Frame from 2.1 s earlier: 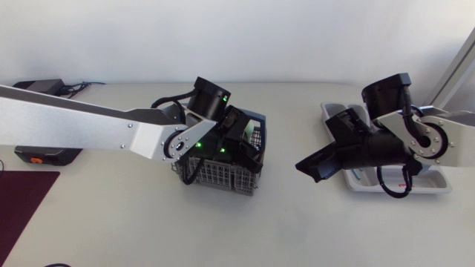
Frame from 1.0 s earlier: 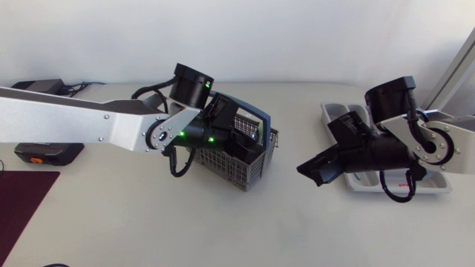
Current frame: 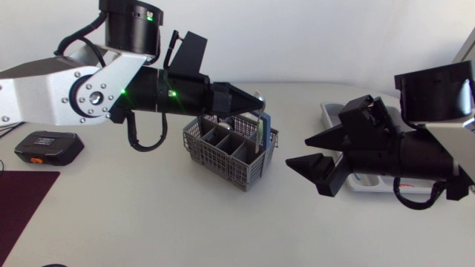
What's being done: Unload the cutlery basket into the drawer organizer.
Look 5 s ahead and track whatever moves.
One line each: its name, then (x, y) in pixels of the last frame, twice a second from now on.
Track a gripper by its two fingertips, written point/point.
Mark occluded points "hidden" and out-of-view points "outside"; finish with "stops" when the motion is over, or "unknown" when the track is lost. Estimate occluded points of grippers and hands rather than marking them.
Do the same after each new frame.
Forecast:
small metal spoon: (259, 120) (273, 133) (274, 131) (271, 119) (268, 111) (270, 112) (302, 124) (354, 143) (395, 160) (402, 170) (409, 180)
robot's left gripper: (264, 104)/(264, 104) (280, 119)/(280, 119) (283, 122)/(283, 122) (280, 99)/(280, 99) (275, 89)/(275, 89) (269, 85)/(278, 85) (233, 63)/(247, 62) (200, 74)/(218, 79) (195, 83)/(215, 92) (196, 88)/(218, 99) (188, 90)/(210, 100)
robot's right gripper: (285, 164)/(306, 144) (274, 151)/(291, 135) (264, 144)/(282, 129) (264, 127)/(280, 116) (262, 112)/(269, 108) (267, 111)/(267, 111) (281, 120)/(281, 120) (344, 151)/(344, 151) (393, 164)/(393, 164) (411, 180)/(411, 180) (409, 179)/(409, 170)

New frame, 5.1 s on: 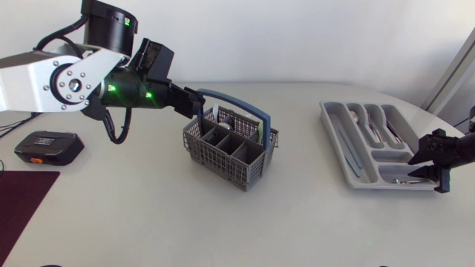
grey cutlery basket with blue handle: (231, 145) (231, 145) (231, 145) (229, 145) (220, 152) (214, 157) (214, 157) (213, 158) (208, 164) (204, 169) (219, 171)
light green plastic spoon: (259, 137) (259, 137) (259, 137) (258, 140) (245, 160) (235, 176) (235, 176) (231, 177) (213, 186) (196, 195) (199, 196)
translucent white plastic spoon: (216, 118) (216, 118) (216, 118) (215, 118) (230, 123) (242, 127) (242, 127) (242, 129) (243, 141) (244, 152) (262, 170)
shiny long metal spoon: (230, 132) (230, 132) (230, 132) (229, 133) (230, 142) (230, 150) (230, 150) (229, 151) (222, 159) (216, 167) (229, 172)
robot's left gripper: (185, 91)/(207, 101) (170, 106)/(191, 117) (179, 136)/(185, 139) (186, 145)/(187, 145) (193, 130)/(193, 130) (177, 127)/(177, 127) (173, 157)/(173, 158) (179, 194)/(179, 194) (183, 189)/(183, 190) (161, 181)/(161, 181) (177, 173)/(177, 173)
robot's right gripper: (407, 177)/(407, 166) (344, 147)/(351, 130) (283, 139)/(287, 135) (270, 134)/(270, 134) (253, 173)/(253, 173) (269, 165)/(269, 165) (264, 124)/(264, 124) (256, 119)/(256, 119) (244, 125)/(244, 125) (249, 148)/(249, 148) (269, 166)/(269, 166)

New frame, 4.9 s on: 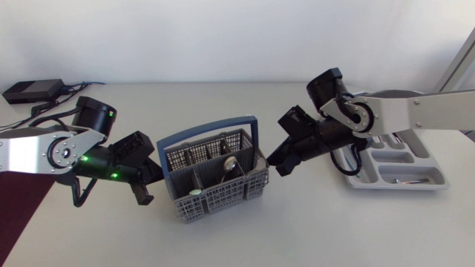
grey cutlery basket with blue handle: (214, 172) (237, 167) (239, 156) (236, 157) (232, 157) stops
light green plastic spoon: (196, 198) (211, 189) (212, 176) (209, 176) (206, 177) (206, 177) (206, 177) (206, 175) (206, 174) hidden hidden
translucent white plastic spoon: (258, 169) (279, 174) (279, 165) (276, 166) (272, 167) stops
shiny long metal spoon: (225, 173) (246, 170) (247, 162) (244, 161) (241, 161) stops
robot's left gripper: (170, 176)/(170, 176) (195, 162)/(195, 162) (199, 149)/(199, 149) (184, 143)/(187, 149) (171, 131)/(177, 148) (200, 156)/(203, 177) (204, 159)/(206, 178) (204, 155)/(207, 174) (202, 150)/(205, 169) (203, 148)/(207, 166) (208, 153)/(209, 165)
robot's right gripper: (263, 164)/(263, 164) (283, 173)/(283, 173) (282, 166)/(282, 166) (279, 164)/(280, 164) (290, 164)/(298, 157) (291, 166)/(300, 156) (292, 171)/(301, 162) (291, 173)/(299, 163) (291, 177)/(300, 166) stops

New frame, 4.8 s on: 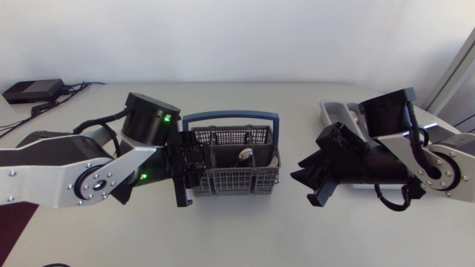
light green plastic spoon: hidden hidden hidden hidden (259, 142) (265, 142) (273, 141) (278, 142) (305, 147) (355, 160) (391, 166)
robot's left gripper: (205, 148)/(208, 165) (211, 160)/(211, 163) (206, 145)/(206, 146) (203, 125)/(203, 126) (249, 121)/(250, 122) (268, 124)/(269, 124) (271, 124)/(272, 124) (267, 120)/(273, 125) (247, 66)/(274, 77) (245, 74)/(265, 99) (258, 114)/(265, 146)
robot's right gripper: (290, 177)/(299, 167) (290, 179)/(299, 168) (291, 180)/(299, 168) (295, 166)/(306, 153) (286, 166)/(298, 149) (271, 154)/(285, 138) (266, 146)/(274, 138) (269, 143)/(270, 141) (289, 151)/(290, 149) (344, 166)/(345, 165) (376, 171)/(376, 170)

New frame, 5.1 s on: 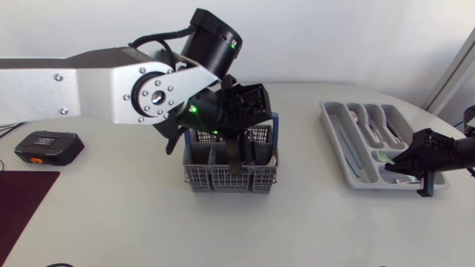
light green plastic spoon: (398, 166) (405, 175) stops
robot's left gripper: (261, 118)/(265, 150) (269, 132)/(264, 165) (270, 138)/(258, 168) (284, 151)/(270, 174) (288, 144)/(275, 159) (284, 144)/(270, 157) (283, 153)/(268, 165) (284, 153)/(269, 165) (282, 154)/(267, 166) (280, 145)/(265, 158) (285, 127)/(271, 144)
robot's right gripper: (383, 170)/(383, 169) (393, 180)/(393, 179) (403, 183)/(402, 173) (404, 191)/(406, 165) (401, 193)/(404, 165) (399, 195)/(402, 167) (398, 195)/(401, 167) (398, 195)/(401, 167) (398, 195)/(401, 167) (396, 198)/(399, 170) (397, 193)/(400, 165)

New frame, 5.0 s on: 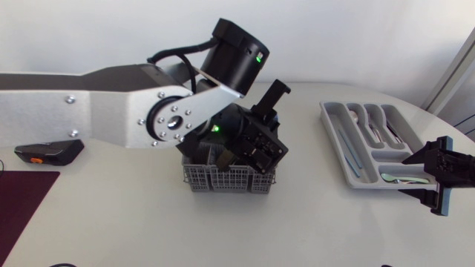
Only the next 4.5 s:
translucent white plastic spoon: hidden (279, 128) (305, 140) (317, 142) (322, 136) (324, 134) (321, 143) (349, 159) (390, 167) (409, 177)
robot's left gripper: (285, 127)/(271, 144) (288, 87)/(279, 114) (301, 111)/(301, 111) (317, 116)/(317, 116) (308, 118)/(308, 118) (309, 119)/(309, 119) (307, 112)/(307, 112) (269, 70)/(297, 84) (236, 115)/(253, 139) (224, 123)/(240, 148)
robot's right gripper: (397, 193)/(400, 165) (392, 188)/(398, 158) (370, 172)/(380, 142) (337, 167)/(353, 139) (317, 143)/(333, 124) (317, 136)/(320, 133) (314, 143)/(315, 141) (341, 163)/(342, 161) (383, 169)/(383, 167) (400, 179)/(400, 177)

